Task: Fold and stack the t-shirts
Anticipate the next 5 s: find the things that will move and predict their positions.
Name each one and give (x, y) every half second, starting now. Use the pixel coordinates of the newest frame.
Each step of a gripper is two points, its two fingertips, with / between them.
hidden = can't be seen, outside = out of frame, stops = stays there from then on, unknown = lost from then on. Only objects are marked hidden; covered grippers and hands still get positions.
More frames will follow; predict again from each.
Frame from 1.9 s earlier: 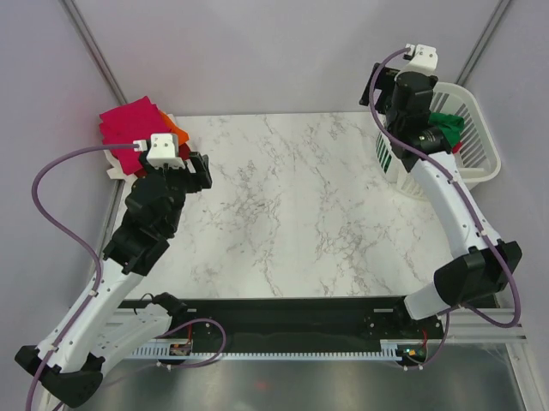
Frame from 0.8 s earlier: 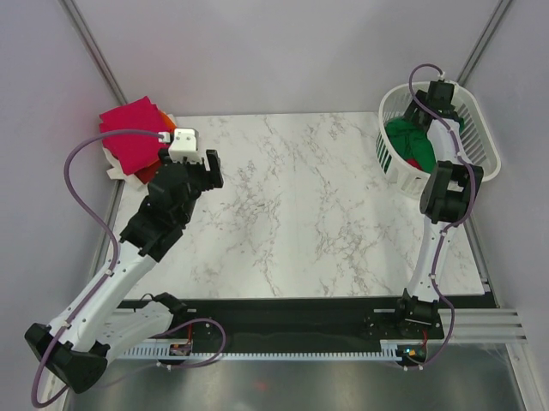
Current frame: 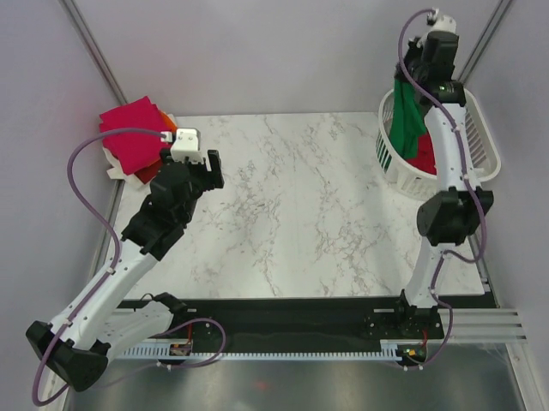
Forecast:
green t-shirt: (408, 116) (265, 156) (268, 285) (268, 287) (268, 287) (268, 287) (268, 287) (270, 288) (264, 286) (274, 249) (283, 224)
robot's left gripper: (191, 158)/(219, 159) (184, 159)/(214, 160) (206, 199)/(232, 201) (244, 245)/(264, 249) (258, 272)/(274, 276) (261, 278)/(272, 282) (264, 282)/(264, 282) (233, 254)/(233, 254) (211, 269)/(211, 269) (207, 258)/(207, 258) (205, 254)/(205, 254)
robot's right gripper: (401, 63)/(401, 63) (420, 61)/(457, 70) (322, 180)/(350, 179) (313, 238)/(340, 233) (322, 221)/(351, 219) (324, 221)/(354, 219) (325, 223)/(354, 220) (297, 244)/(321, 236) (278, 270)/(289, 264) (313, 203)/(313, 203) (341, 192)/(370, 195)

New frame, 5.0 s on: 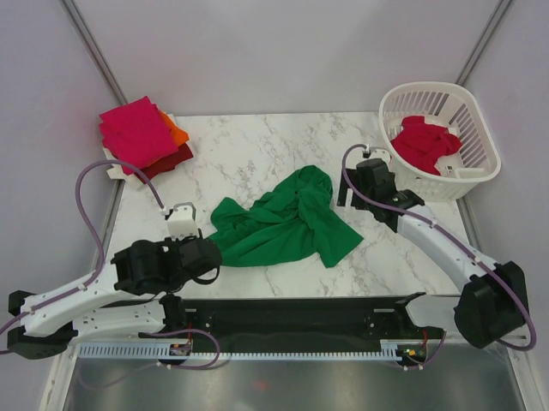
green t-shirt: (284, 223) (284, 223) (284, 223) (284, 223) (287, 205) (297, 199) (306, 207) (298, 198) (292, 189) stops
robot's left gripper: (205, 254)/(205, 254) (205, 254)/(205, 254) (205, 254)/(205, 254) (205, 254)/(205, 254) (202, 216)/(202, 216) (133, 160)/(133, 160) (184, 135)/(184, 135) (172, 147)/(197, 139) (182, 138)/(211, 131) (180, 222)/(208, 212) (185, 238)/(202, 224)
robot's right gripper: (342, 196)/(371, 199) (350, 234)/(372, 238) (349, 236)/(366, 240) (352, 237)/(352, 237) (366, 152)/(366, 152) (506, 116)/(506, 116) (421, 70)/(421, 70) (344, 126)/(367, 133) (353, 72)/(383, 82) (334, 187)/(362, 191) (329, 217)/(355, 218)

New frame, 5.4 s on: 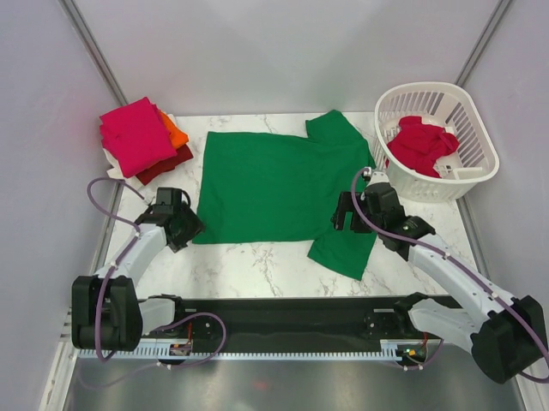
robot's left gripper: (186, 243)/(202, 230) (192, 240)/(199, 234) (196, 237)/(196, 237) (196, 236)/(196, 236) (195, 239)/(195, 239) (194, 234)/(194, 234) (190, 231)/(190, 231) (188, 226)/(188, 226) (184, 201)/(184, 201) stops
robot's right gripper: (332, 219)/(359, 220) (335, 223)/(362, 225) (350, 236)/(376, 245) (347, 253)/(368, 262) (346, 273)/(357, 278) (353, 261)/(353, 261) (361, 243)/(361, 243) (356, 222)/(356, 222) (346, 180)/(346, 180) (343, 168)/(343, 168) (342, 166)/(342, 166)

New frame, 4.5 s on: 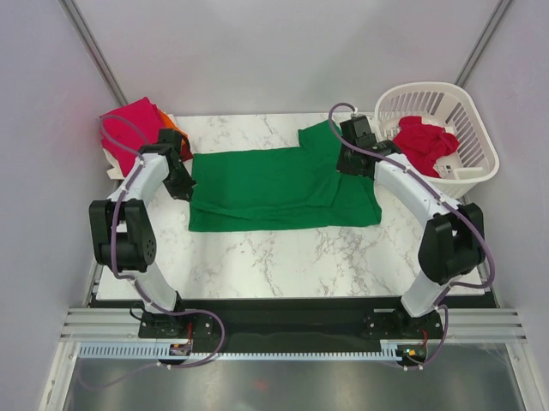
robot's left gripper: (189, 199)/(189, 199) (185, 199)/(185, 199) (173, 195)/(193, 185) (182, 218)/(201, 209) (185, 223)/(204, 216) stops
robot's right gripper: (343, 168)/(343, 168) (342, 166)/(342, 166) (340, 150)/(351, 153) (335, 164)/(355, 169) (319, 196)/(331, 199) (318, 193)/(328, 196) (315, 185)/(325, 188) (315, 184)/(327, 187) (315, 183)/(326, 186) (315, 187)/(325, 189) (321, 189)/(321, 189)

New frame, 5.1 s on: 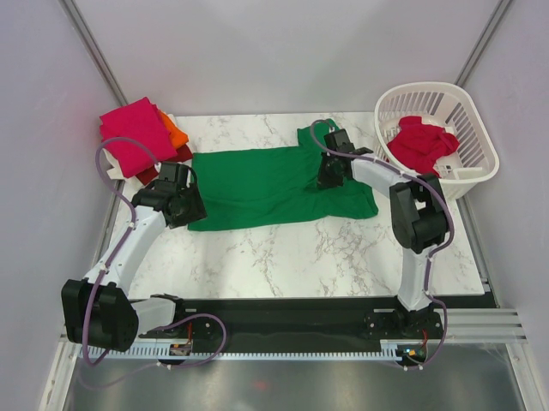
green t-shirt: (284, 181) (284, 181) (284, 181) (284, 181) (284, 181) (284, 181) (284, 180) (283, 182) (283, 196) (287, 213) (287, 216)
robot's left gripper: (186, 222)/(203, 216) (186, 222)/(203, 217) (188, 223)/(206, 218) (201, 242)/(221, 232) (196, 241)/(215, 228) (189, 237)/(208, 224) (191, 230)/(205, 221) (199, 221)/(199, 221) (193, 235)/(193, 235) (193, 260)/(211, 241) (180, 224)/(204, 207)
robot's right gripper: (319, 185)/(319, 185) (294, 164)/(306, 166) (326, 154)/(344, 156) (358, 207)/(375, 212) (364, 205)/(378, 210) (368, 207)/(390, 219) (372, 208)/(389, 217) (375, 210)/(375, 210) (376, 227)/(376, 227) (371, 230)/(393, 245) (357, 182)/(381, 194)

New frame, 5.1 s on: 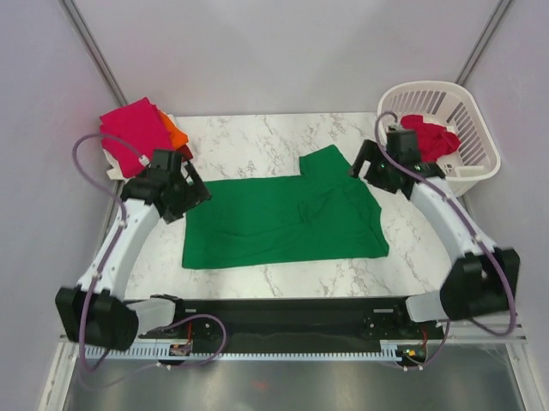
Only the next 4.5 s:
robot's left gripper: (184, 213)/(208, 198) (176, 196)/(202, 188) (176, 196)/(202, 189) (177, 197)/(202, 190) (179, 195)/(204, 189) (179, 178)/(198, 174) (186, 188)/(200, 185) (195, 184)/(195, 184) (195, 186)/(195, 186) (188, 188)/(188, 188)
robot's right gripper: (350, 172)/(374, 183) (321, 132)/(344, 136) (324, 149)/(346, 150) (332, 148)/(333, 148) (334, 155)/(334, 155) (335, 146)/(335, 146) (324, 157)/(324, 157) (325, 157)/(325, 157) (331, 149)/(331, 149) (342, 170)/(342, 170)

